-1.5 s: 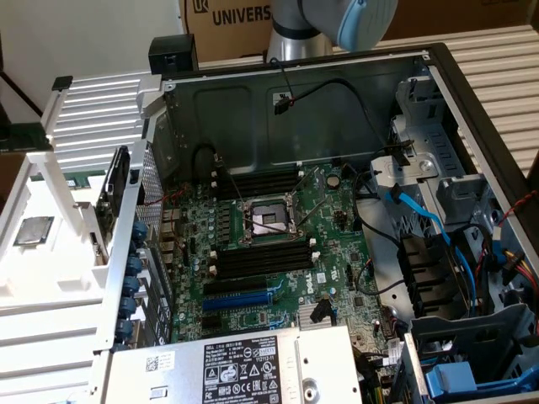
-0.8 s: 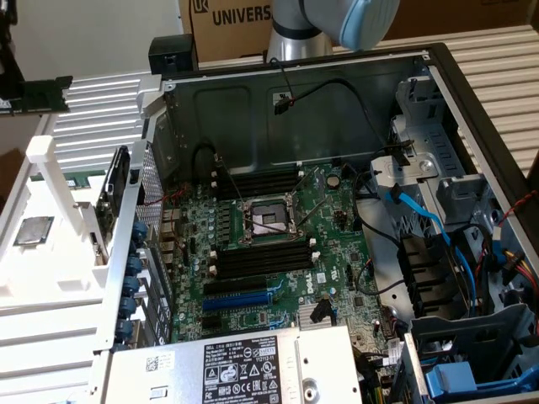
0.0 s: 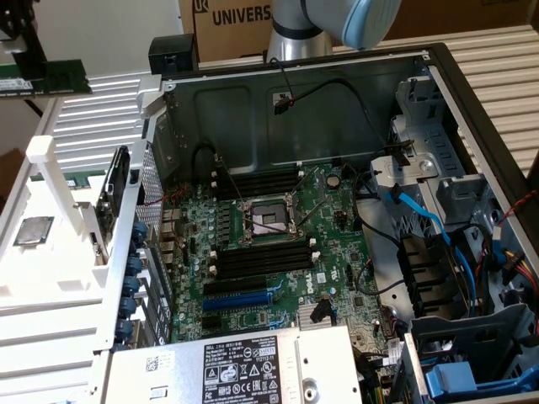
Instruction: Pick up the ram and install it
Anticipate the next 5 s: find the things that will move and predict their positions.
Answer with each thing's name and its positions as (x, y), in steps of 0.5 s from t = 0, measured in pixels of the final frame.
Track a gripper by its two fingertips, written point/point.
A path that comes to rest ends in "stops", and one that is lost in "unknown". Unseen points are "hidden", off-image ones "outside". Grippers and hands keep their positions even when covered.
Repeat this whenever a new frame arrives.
green RAM stick: (24, 80) (41, 77) (58, 75) (76, 72) (96, 70) (121, 67) (145, 64) (170, 61) (192, 61) (211, 62) (227, 65)
robot gripper: (34, 78)/(36, 72) (52, 76)/(54, 69) (70, 73)/(72, 66) (88, 71)/(90, 64) (109, 68)/(110, 61) (135, 66)/(136, 59) (160, 64)/(161, 57) (185, 62)/(186, 56) (207, 62)/(208, 56) (226, 64)/(226, 57) (242, 66)/(242, 60)

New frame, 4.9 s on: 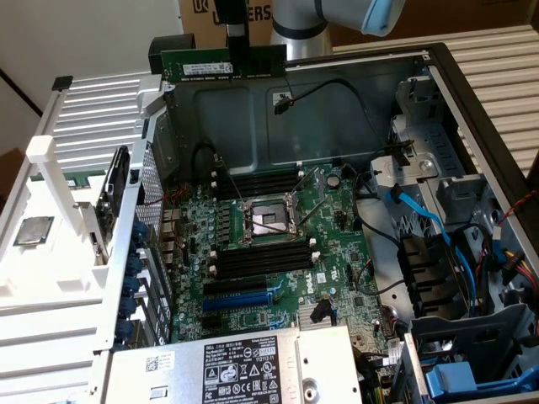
green RAM stick: (225, 63) (233, 71) (241, 78) (249, 86) (255, 97) (258, 109) (259, 116) (260, 123) (260, 129) (260, 135) (261, 141)
robot gripper: (240, 65)/(240, 58) (248, 72)/(248, 66) (257, 80)/(256, 73) (265, 88)/(265, 81) (271, 98)/(270, 92) (274, 110)/(273, 104) (275, 117)/(274, 110) (275, 123)/(275, 116) (276, 129)/(275, 122) (276, 135)/(275, 128) (276, 141)/(275, 134)

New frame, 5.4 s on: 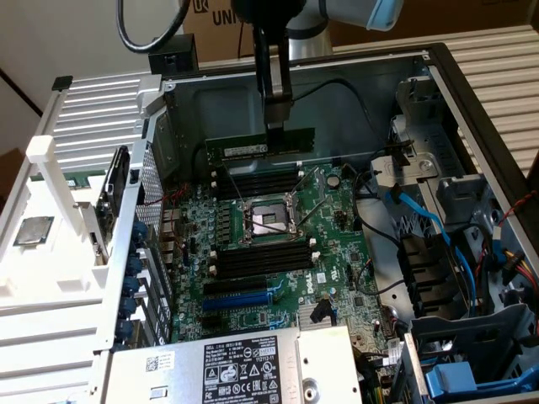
green RAM stick: (261, 146) (263, 161) (264, 177) (266, 193) (267, 201) (267, 209) (268, 217) (268, 225) (268, 231) (267, 237) (266, 242)
robot gripper: (276, 146)/(275, 139) (278, 161)/(277, 155) (280, 177)/(279, 170) (281, 193)/(280, 186) (282, 201)/(281, 194) (282, 209)/(281, 202) (282, 217)/(281, 211) (282, 225)/(281, 218) (281, 231)/(280, 224) (280, 236)/(279, 230) (279, 241)/(278, 234)

